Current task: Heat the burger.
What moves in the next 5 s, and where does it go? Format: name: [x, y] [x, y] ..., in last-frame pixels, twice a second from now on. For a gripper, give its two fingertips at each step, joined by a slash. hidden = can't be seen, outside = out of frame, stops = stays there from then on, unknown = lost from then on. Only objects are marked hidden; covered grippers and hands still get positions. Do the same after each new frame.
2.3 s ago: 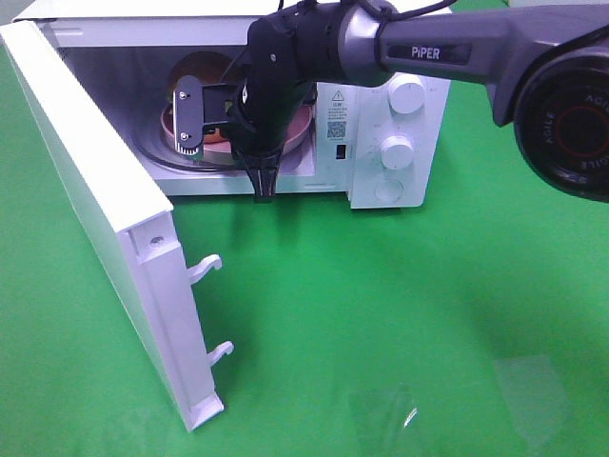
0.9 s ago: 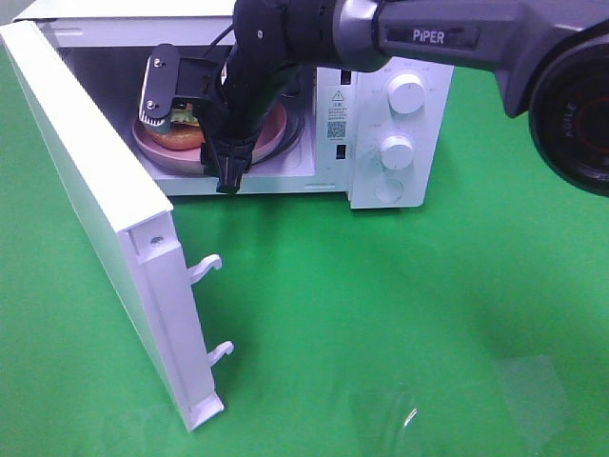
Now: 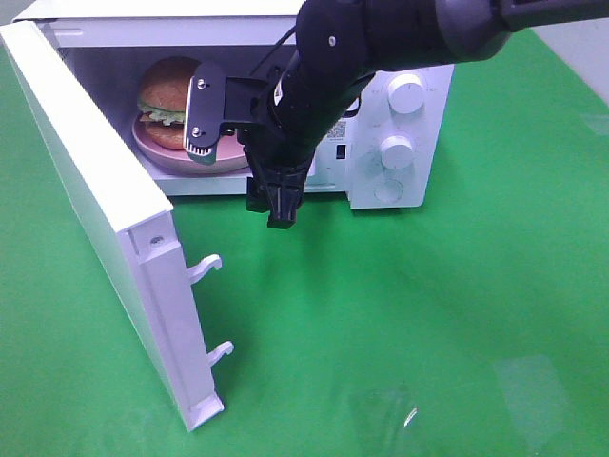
right gripper: [250, 203]/[249, 143] [284, 227]/[283, 155] [386, 214]/[391, 146] [488, 201]/[500, 137] [590, 188]/[607, 129] outside outside outside outside outside outside

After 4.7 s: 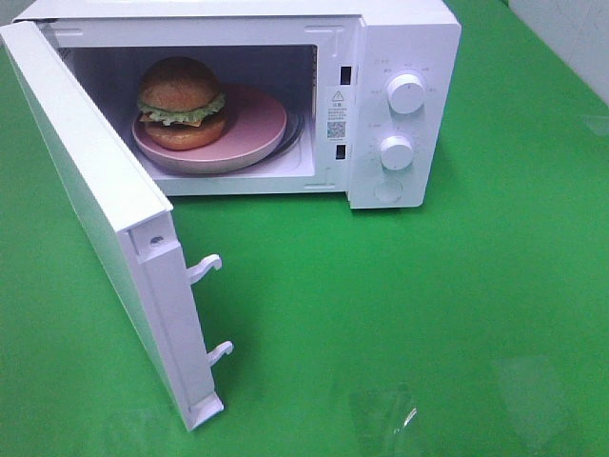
white microwave door: [112, 211] [112, 211] [112, 211] [112, 211] [112, 211] [112, 211] [112, 211] [129, 200] [171, 171] [179, 153] [187, 135]
left gripper: outside outside outside outside outside outside outside [31, 146]/[43, 186] [97, 150]/[107, 192] [152, 139]/[165, 177] [207, 127]/[223, 162]

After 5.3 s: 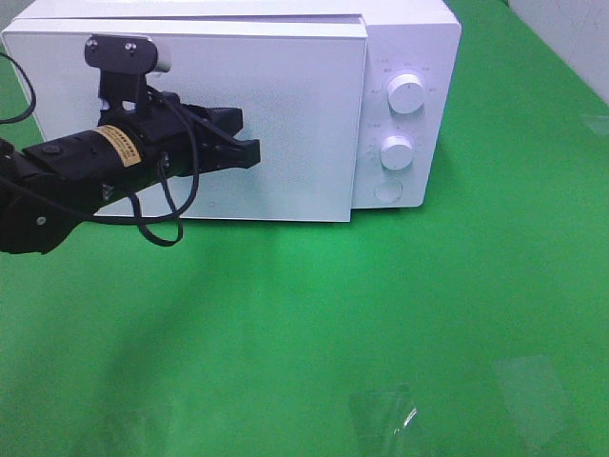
left gripper: [240, 120]/[258, 152] [292, 115]/[312, 148] [323, 112]/[343, 145] [324, 127]/[341, 155] [271, 174]/[282, 202] [148, 192]/[156, 237] outside outside outside outside outside

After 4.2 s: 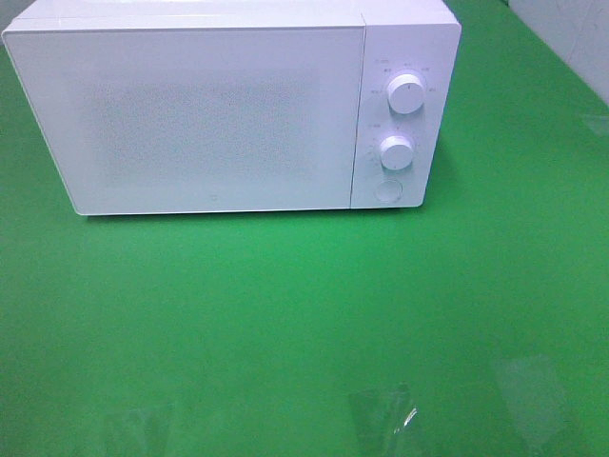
right gripper: outside outside outside outside outside outside outside outside outside [433, 170]/[509, 177] [398, 164]/[473, 168]

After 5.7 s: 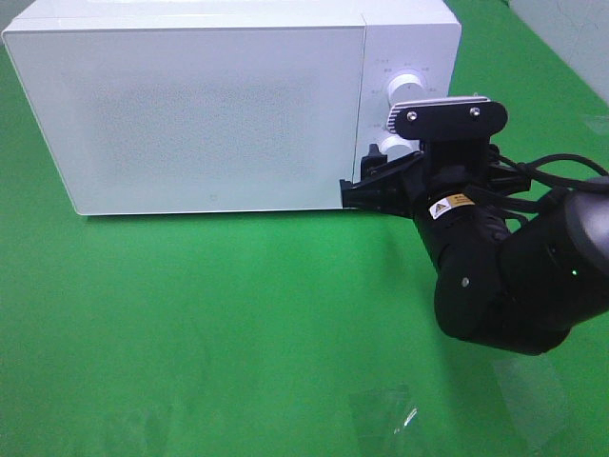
right gripper: [373, 151]/[442, 152] [369, 143]/[433, 144] [363, 151]/[425, 151] [365, 150]/[427, 150] [362, 160]/[423, 159] [366, 155]/[423, 154] [375, 154]/[415, 153] [382, 149]/[410, 157] [387, 140]/[405, 165] [394, 137]/[396, 169] [396, 136]/[394, 169]

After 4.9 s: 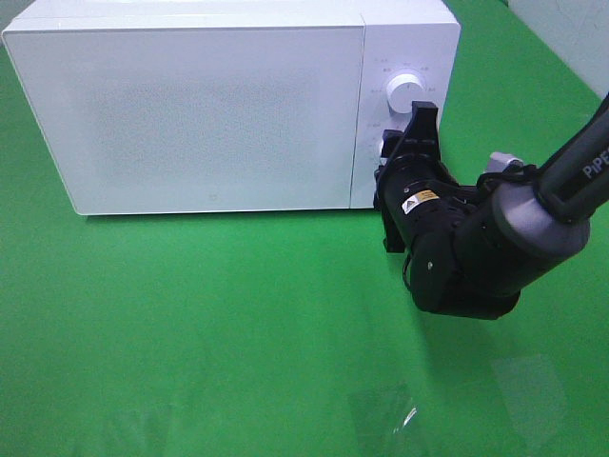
right gripper: [396, 136]/[394, 169] [396, 136]/[394, 169] [393, 136]/[393, 171] [383, 136]/[388, 198] [359, 152]/[396, 192] [334, 197]/[385, 184] [333, 226]/[386, 201] [409, 274]/[466, 243] outside outside outside

